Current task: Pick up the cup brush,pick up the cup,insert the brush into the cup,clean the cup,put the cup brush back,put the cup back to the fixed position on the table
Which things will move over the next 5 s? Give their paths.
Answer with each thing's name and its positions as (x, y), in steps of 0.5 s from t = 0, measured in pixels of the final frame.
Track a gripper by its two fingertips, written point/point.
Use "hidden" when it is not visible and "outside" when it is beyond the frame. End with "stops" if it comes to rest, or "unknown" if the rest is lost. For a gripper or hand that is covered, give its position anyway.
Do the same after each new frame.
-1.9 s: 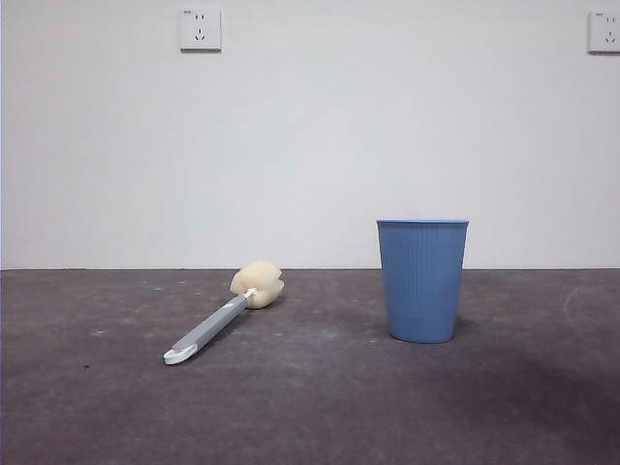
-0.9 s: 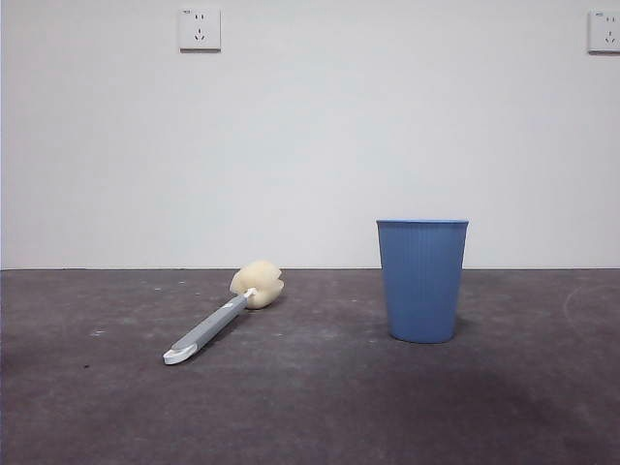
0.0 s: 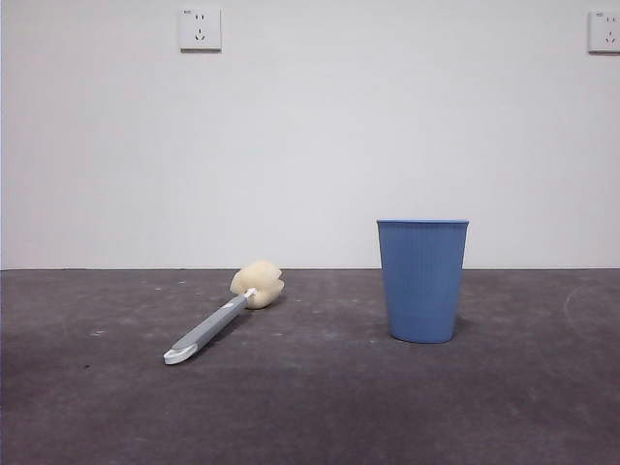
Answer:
cup brush with grey handle and cream sponge head: (228, 309) (228, 309) (228, 309) (228, 309) (228, 309) (228, 309) (228, 309) (229, 287) (201, 165) (150, 36) (141, 43)
left gripper: outside outside outside (73, 193)/(156, 157) (135, 249)/(219, 237) (161, 299)/(245, 304) (160, 328)/(233, 338) (172, 309)/(212, 321) (142, 185)/(162, 193) (78, 60)/(97, 57) (61, 64)/(80, 61)
right gripper: outside outside outside outside outside outside outside outside outside (460, 202)/(554, 235) (411, 244)/(500, 263)

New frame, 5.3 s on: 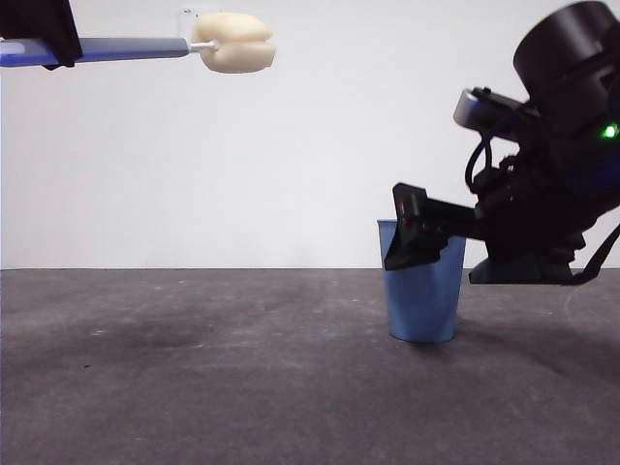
cup brush with grey handle and cream sponge head: (136, 47) (136, 48) (141, 69) (192, 134) (258, 184) (283, 229) (241, 220) (309, 241) (222, 214) (197, 189) (217, 286)
blue ribbed plastic cup: (422, 279) (425, 275) (436, 216) (515, 228) (511, 228) (475, 247) (491, 243) (472, 239) (541, 220) (527, 115) (482, 46)
left gripper: (52, 67)/(71, 64) (52, 67)/(70, 64) (37, 86)/(51, 85) (39, 145)/(54, 146) (81, 191)/(94, 191) (143, 229)/(151, 229) (64, 218)/(75, 217) (185, 254)/(194, 253) (95, 226)/(105, 227) (140, 210)/(157, 216) (171, 310)/(196, 321)
right gripper: (386, 266)/(471, 278) (388, 280)/(450, 288) (401, 230)/(468, 232) (515, 272)/(536, 232) (535, 285)/(519, 212) (511, 310)/(474, 218) (522, 303)/(491, 214) (505, 300)/(476, 211) (559, 269)/(560, 205) (501, 135)/(559, 120) (441, 49)/(524, 68)

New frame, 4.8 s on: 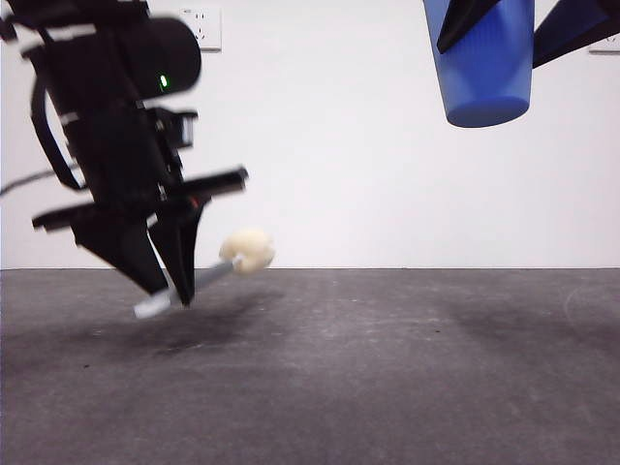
cup brush with grey handle and cream sponge head: (210, 272) (229, 309) stops
blue ribbed plastic cup: (481, 46) (481, 48) (424, 124) (394, 228) (408, 269) (415, 274) (419, 277) stops
left gripper: (162, 294)/(187, 304) (187, 338)/(212, 347) (179, 302)/(242, 292) (150, 131)/(209, 104) (115, 57)/(174, 20) (115, 58)/(173, 21) (90, 74)/(148, 40) (55, 84)/(79, 71) (69, 79)/(80, 73) (109, 33)/(118, 29) outside
right gripper: (441, 48)/(523, 68) (441, 51)/(523, 69) (386, 136)/(460, 146) (362, 239)/(424, 245) (378, 265)/(441, 270) (387, 234)/(462, 242) (438, 166)/(525, 185) (531, 135)/(584, 171) (564, 150)/(582, 160) stops

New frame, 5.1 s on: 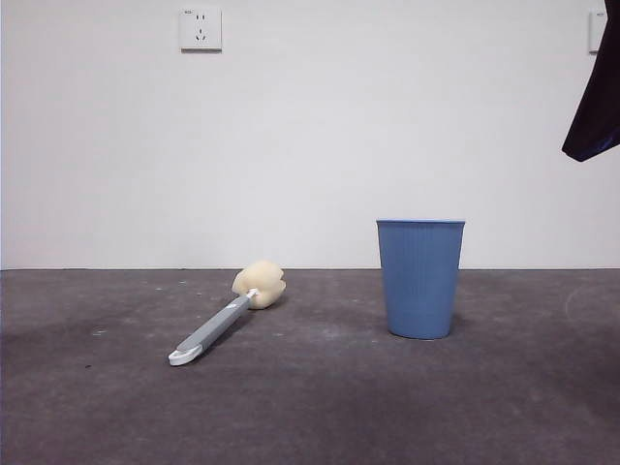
right gripper: (568, 153)/(580, 158) (568, 153)/(580, 158) (568, 153)/(580, 158) (568, 153)/(580, 158) (568, 153)/(580, 158) (583, 105)/(594, 110) (609, 19)/(618, 23) outside outside outside outside

